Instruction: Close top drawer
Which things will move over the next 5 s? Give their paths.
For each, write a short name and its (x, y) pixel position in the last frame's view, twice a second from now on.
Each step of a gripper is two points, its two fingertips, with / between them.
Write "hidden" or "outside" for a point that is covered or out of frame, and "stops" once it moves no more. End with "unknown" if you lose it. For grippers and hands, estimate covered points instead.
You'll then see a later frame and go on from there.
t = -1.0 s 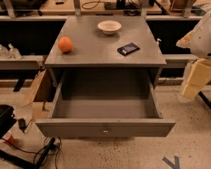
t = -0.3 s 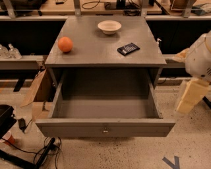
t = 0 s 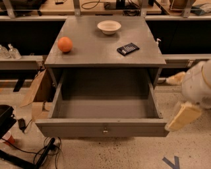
gray top drawer: (105, 103) (105, 103) (105, 103) (105, 103) (105, 103) (105, 100) (106, 95) (106, 94) (106, 89) (106, 85) (106, 82)
robot gripper with yellow fingers: (167, 81)/(166, 128) (152, 119)/(151, 140) (141, 149)/(141, 154) (141, 150)/(142, 155) (136, 146)/(136, 152) (127, 137)/(128, 141) (125, 135)/(126, 139) (125, 122)/(125, 125) (124, 113)/(125, 116) (124, 106)/(125, 108) (124, 99)/(125, 101)

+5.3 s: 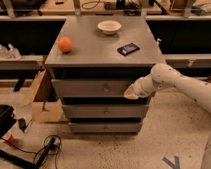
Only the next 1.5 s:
robot gripper with yellow fingers: (124, 94)/(125, 96) (129, 98)/(130, 100) (134, 101)/(135, 105) (138, 104)/(139, 107)

